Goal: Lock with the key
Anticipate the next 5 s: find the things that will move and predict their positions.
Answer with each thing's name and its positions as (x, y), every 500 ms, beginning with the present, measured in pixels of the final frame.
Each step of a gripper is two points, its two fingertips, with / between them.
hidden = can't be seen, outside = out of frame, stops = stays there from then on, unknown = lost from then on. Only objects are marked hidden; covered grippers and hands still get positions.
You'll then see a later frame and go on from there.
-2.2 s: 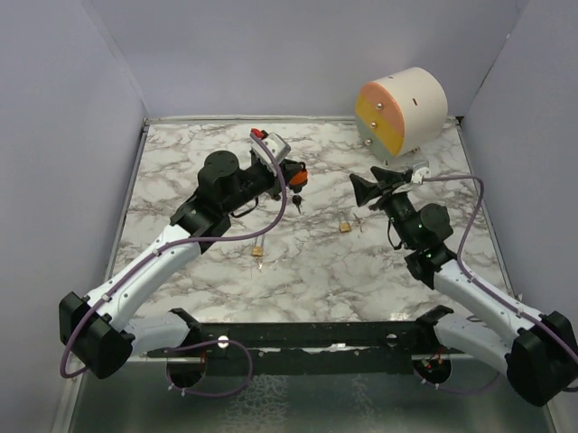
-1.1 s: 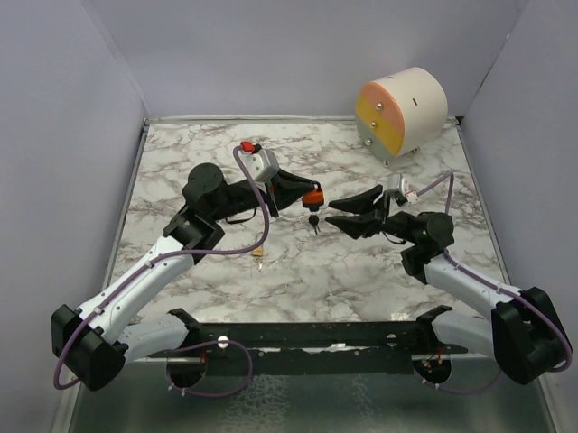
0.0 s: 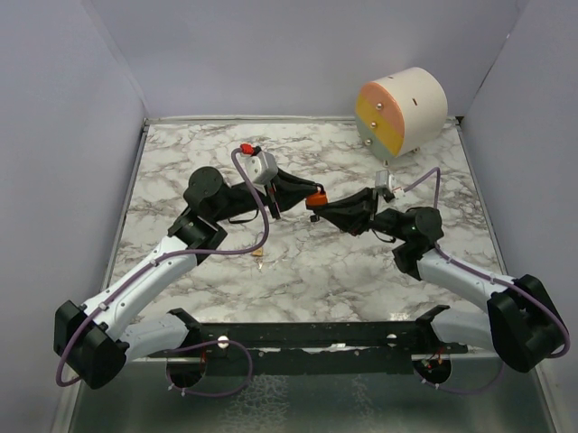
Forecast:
orange padlock: (316, 198) (314, 198) (312, 198) (306, 191) (295, 174) (288, 179) (290, 214) (294, 227) (296, 224) stops
black-headed keys: (314, 216) (312, 217) (311, 218) (311, 221) (312, 226) (316, 222) (317, 220) (315, 224) stops
robot's left gripper: (317, 185)/(317, 187) (313, 184)/(313, 186) (311, 181)/(311, 183) (304, 179)/(305, 181) (276, 146)/(277, 148) (283, 168)/(284, 169) (287, 209)/(288, 209) (294, 216)/(295, 217) (295, 209)/(296, 210) (296, 208)/(297, 209) (294, 209)/(300, 214)
robot's right gripper: (317, 210)/(317, 207) (314, 210)/(315, 208) (312, 211)/(312, 209) (309, 211)/(309, 209) (307, 232)/(307, 231) (318, 218)/(320, 217) (319, 214)/(321, 213) (316, 220)/(317, 219) (313, 225)/(315, 224) (312, 217)/(313, 217) (315, 218)/(316, 218)

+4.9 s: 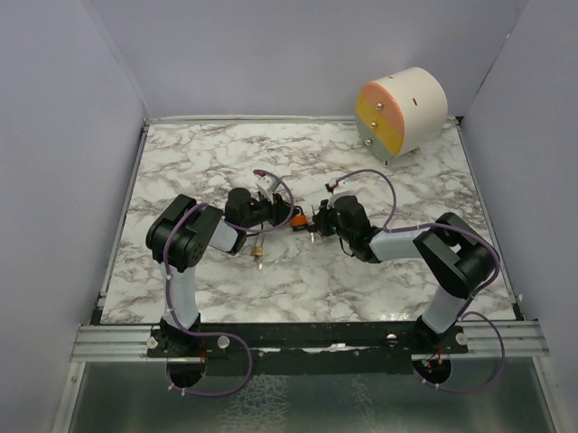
robot's left gripper: (296, 207)/(299, 210) (288, 205)/(304, 218) (272, 177)/(292, 190) (242, 177)/(267, 186) (207, 186)/(234, 185) (204, 189)/(232, 188) (205, 191)/(232, 189) stops
robot's right gripper: (314, 218)/(316, 218) (313, 216)/(317, 215) (304, 182)/(334, 175) (301, 192)/(326, 178) (253, 238)/(272, 221) (241, 249)/(267, 232) (249, 257)/(272, 245) (253, 258)/(272, 250) (250, 259)/(266, 251) (244, 258)/(257, 251) (243, 254)/(257, 247)

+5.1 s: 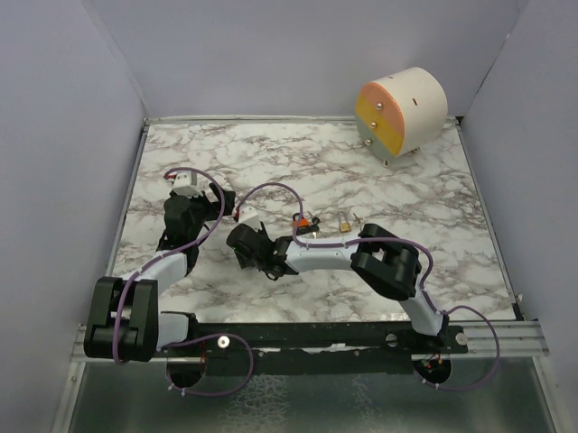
long-shackle brass padlock: hidden hidden hidden hidden (317, 190) (326, 188) (322, 190) (316, 199) (314, 214) stops
robot's left gripper: (207, 195)/(234, 191) (208, 195)/(234, 191) (208, 196)/(234, 192) (211, 189)/(233, 184) (220, 182)/(241, 180) (261, 169)/(267, 174) (269, 174)/(269, 174) (286, 188)/(286, 188) (293, 199)/(294, 208) (301, 203)/(301, 213) (306, 209)/(306, 213)
robot's right gripper: (243, 254)/(258, 247) (248, 253)/(259, 248) (250, 251)/(258, 247) (277, 247)/(285, 242) (302, 203)/(310, 198) (334, 194)/(341, 189) (326, 203)/(331, 196) (320, 209)/(324, 200) (320, 226)/(321, 216) stops

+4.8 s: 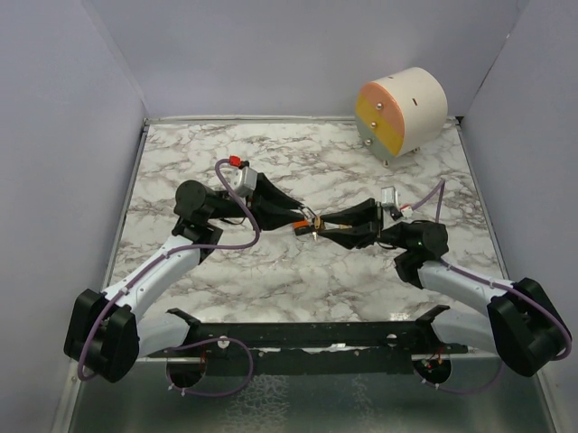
long-shackle brass padlock: (312, 218) (319, 211) (315, 202) (316, 199) (315, 198) (316, 198) (316, 198) (316, 199) (317, 201) (318, 203) (318, 206)
robot's left gripper: (305, 207)/(305, 216) (310, 202)/(310, 203) (313, 196)/(313, 196) (314, 193)/(314, 194) (315, 193)/(315, 194) (315, 193)/(316, 194) (316, 193)/(316, 193) (314, 196)/(314, 197) (316, 197)/(316, 198) stops
robot's right gripper: (320, 228)/(320, 217) (322, 221)/(324, 210) (312, 212)/(318, 202) (313, 207)/(320, 198) (312, 206)/(319, 197) (312, 205)/(320, 196) (312, 203)/(320, 195) (312, 204)/(320, 196) (313, 207)/(321, 198) (313, 210)/(321, 201) (313, 212)/(320, 204)

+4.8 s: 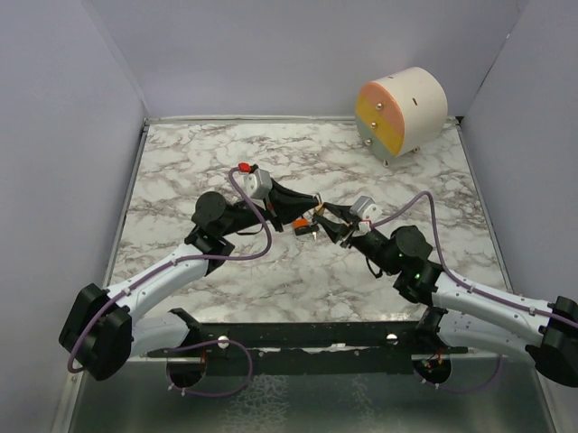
long-shackle brass padlock: (319, 206) (318, 206) (313, 202) (304, 193) (302, 194) (309, 205) (314, 213) (315, 216) (315, 216) (315, 214) (312, 196)
small silver key: hidden hidden (309, 213) (305, 206) (304, 206) (311, 216) (315, 222) (317, 223) (318, 222) (317, 221) (310, 228)
robot's left gripper: (318, 201)/(318, 201) (316, 201)/(316, 201) (314, 192)/(314, 192) (305, 187)/(305, 187) (303, 184)/(303, 185) (311, 205)/(311, 206) (313, 212)/(313, 212) (314, 216)/(314, 217) (314, 216)/(314, 216) (315, 213)/(315, 213) (311, 197)/(312, 198)
robot's right gripper: (314, 212)/(321, 204) (312, 211)/(319, 203) (311, 206)/(319, 197) (306, 203)/(323, 185) (335, 192)/(346, 185) (318, 221)/(320, 216) (315, 223)/(316, 216) (314, 223)/(316, 212) (312, 224)/(312, 220) stops

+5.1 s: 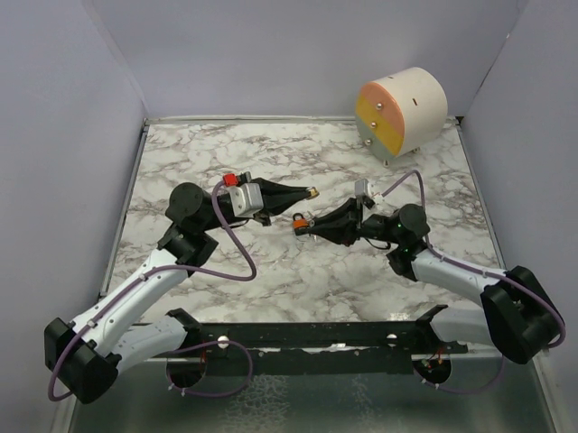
long-shackle brass padlock: (311, 192) (300, 193) (276, 225) (260, 239) (259, 237) stops
small silver key: (308, 229) (307, 223) (300, 219) (285, 225) (279, 230) (273, 239) (269, 246) stops
robot's left gripper: (310, 191)/(311, 191) (303, 191)/(303, 192) (266, 225)/(266, 225) (261, 229)/(261, 229) (260, 224)/(260, 224) (257, 222)/(258, 222) (247, 218)/(259, 219) (233, 193)/(258, 196) (208, 182)/(236, 180) (172, 191)/(201, 183) (170, 192)/(199, 183)
robot's right gripper: (309, 227)/(309, 223) (304, 220)/(306, 216) (302, 210)/(304, 207) (285, 217)/(288, 214) (279, 225)/(281, 222) (272, 227)/(273, 226) (272, 229)/(273, 228) (301, 199)/(302, 198) (411, 179)/(412, 179) (457, 183)/(458, 184) (453, 185)/(454, 186)

